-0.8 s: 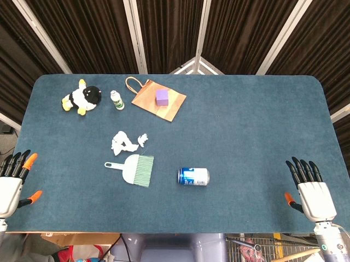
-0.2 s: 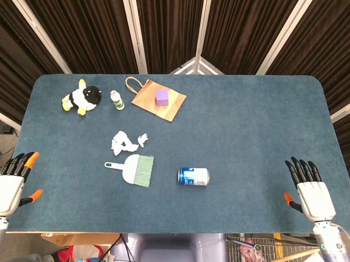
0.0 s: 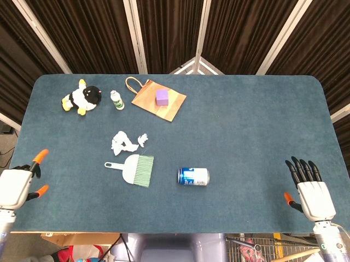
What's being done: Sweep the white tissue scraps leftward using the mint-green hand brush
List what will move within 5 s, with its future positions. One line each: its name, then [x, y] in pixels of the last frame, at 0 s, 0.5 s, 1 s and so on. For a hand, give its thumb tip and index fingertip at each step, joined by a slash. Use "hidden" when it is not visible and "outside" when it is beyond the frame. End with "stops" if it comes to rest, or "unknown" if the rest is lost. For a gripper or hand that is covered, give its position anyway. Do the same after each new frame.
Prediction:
mint-green hand brush: [133, 169] [133, 169] [133, 169] [133, 169] [133, 170] [133, 163] [139, 147] [130, 140] [84, 133] [108, 140] [98, 140]
large white tissue scrap: [122, 143] [122, 143] [122, 143] [122, 143] [122, 143] [122, 143] [122, 143] [122, 143] [100, 141] stops
small white tissue scrap: [143, 140] [143, 140] [143, 140] [143, 140] [143, 140] [143, 140] hidden hidden [121, 141] hidden [105, 144]
left robot hand: [48, 186]/[48, 150] [80, 176]/[82, 155] [102, 170]/[105, 158] [111, 169]/[114, 159] [114, 168]/[117, 161] [113, 159]/[115, 152] [119, 144]/[121, 136] [115, 137]/[116, 129] [66, 134]/[66, 126] [90, 139]/[91, 131] [80, 140]/[81, 133]

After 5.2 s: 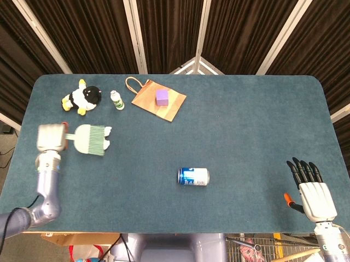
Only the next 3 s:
mint-green hand brush: [85, 139] [43, 123] [80, 135] [97, 144] [87, 141] [104, 161] [113, 173]
large white tissue scrap: [98, 139] [75, 148] stops
small white tissue scrap: [105, 144] [107, 135] [106, 138] [106, 138] hidden [96, 130] [96, 130]
left robot hand: [66, 140]/[67, 132] [20, 127]/[19, 120] [60, 137]/[60, 129] [78, 145]/[79, 138] [65, 143]/[67, 135] [83, 162]/[85, 154] [88, 179]/[88, 154]

